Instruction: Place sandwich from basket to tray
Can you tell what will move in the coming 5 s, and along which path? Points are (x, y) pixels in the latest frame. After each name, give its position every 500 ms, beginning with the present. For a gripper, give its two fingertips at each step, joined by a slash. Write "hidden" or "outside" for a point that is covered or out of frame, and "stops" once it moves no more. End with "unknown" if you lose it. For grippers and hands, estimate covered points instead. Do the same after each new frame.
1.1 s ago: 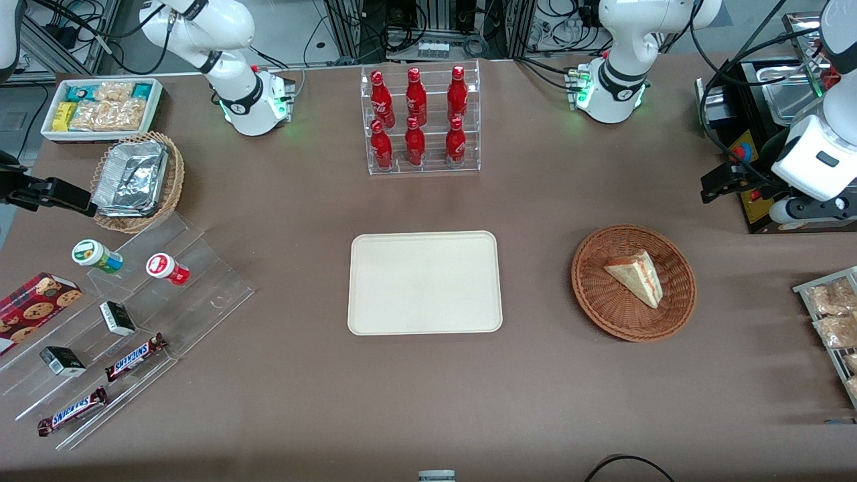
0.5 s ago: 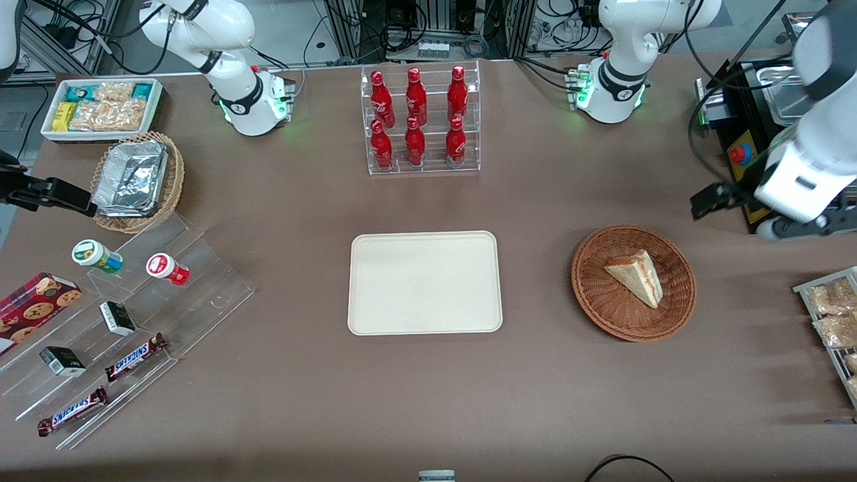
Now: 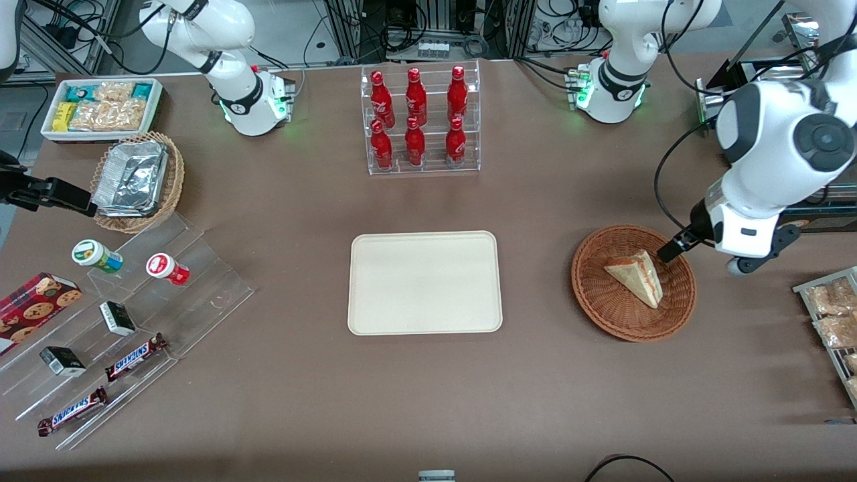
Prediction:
triangular sandwich: (637, 277) (637, 277) (637, 277) (637, 277) (640, 277) (638, 273) (604, 270) (532, 276) (495, 282) (459, 288) (459, 291)
gripper: (664, 256)/(697, 233) (641, 264)/(669, 240) (632, 269)/(658, 246) (627, 274)/(649, 250) (632, 269)/(639, 259) (641, 257)/(646, 253) (611, 248)/(618, 247) (520, 251)/(526, 250) (466, 260)/(472, 259) (459, 270)/(464, 269) (452, 274)/(470, 273)

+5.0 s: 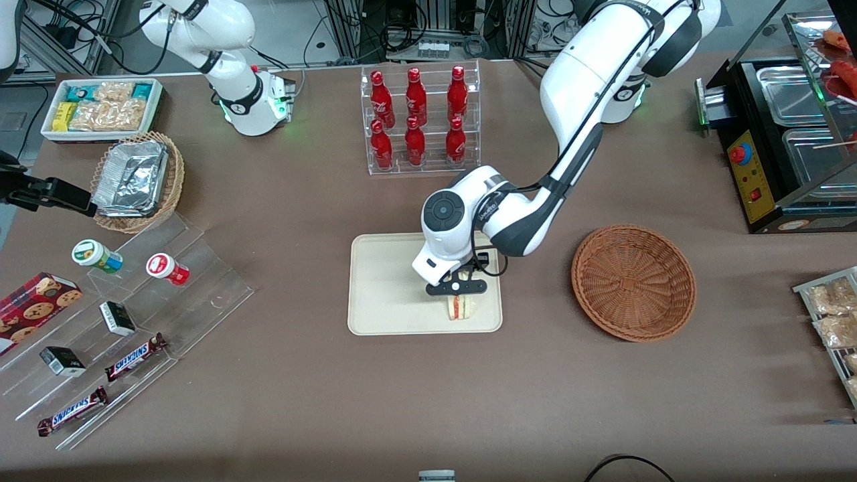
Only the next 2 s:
gripper: (452, 274)/(470, 273) (446, 286)/(484, 281) (496, 308)/(536, 300) (577, 312)/(620, 306) (625, 288)/(671, 282)

